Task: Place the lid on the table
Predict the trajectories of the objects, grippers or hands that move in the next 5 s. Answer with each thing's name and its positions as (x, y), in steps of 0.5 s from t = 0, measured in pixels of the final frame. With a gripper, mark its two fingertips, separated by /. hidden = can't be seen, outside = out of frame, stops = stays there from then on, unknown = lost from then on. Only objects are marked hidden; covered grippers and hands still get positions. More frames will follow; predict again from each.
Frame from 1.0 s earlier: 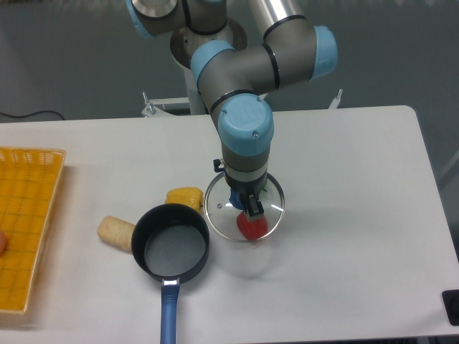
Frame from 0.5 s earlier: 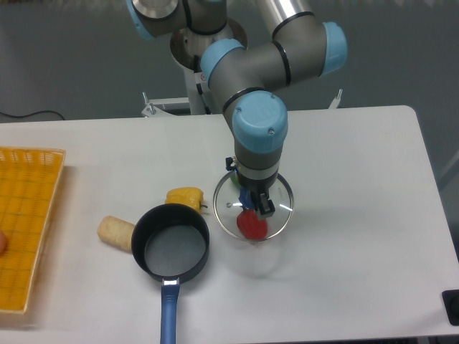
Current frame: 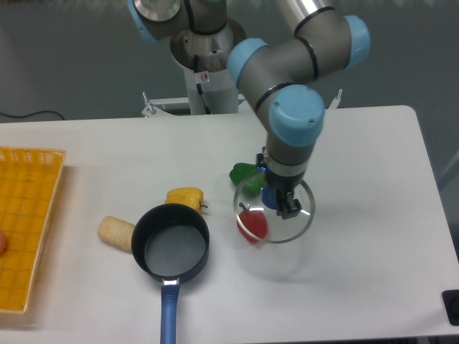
glass lid with blue knob: (274, 205) (297, 201) (315, 202) (332, 209) (334, 213) (332, 217) (329, 220) (326, 221) (324, 221) (322, 221) (320, 221)
gripper: (279, 211)/(270, 189) (304, 207)/(296, 184) (321, 207)/(314, 185) (339, 215)/(332, 194) (342, 219)/(334, 198) (338, 221)/(330, 200) (336, 226)/(329, 206) (334, 226)/(326, 206) (331, 227)/(324, 206) (328, 226)/(321, 205) (325, 226)/(318, 205)

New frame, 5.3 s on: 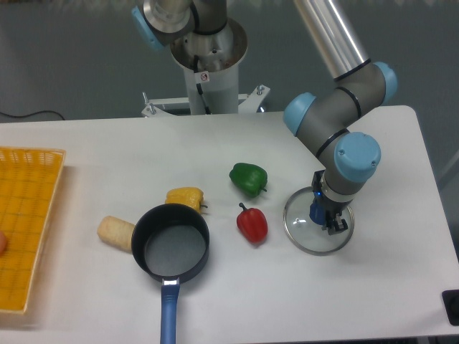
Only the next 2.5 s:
gripper: (325, 226)/(318, 205) (326, 226)/(318, 205) (324, 226)/(317, 204) (326, 228)/(317, 202) (327, 230)/(316, 200) (335, 220)/(322, 186)

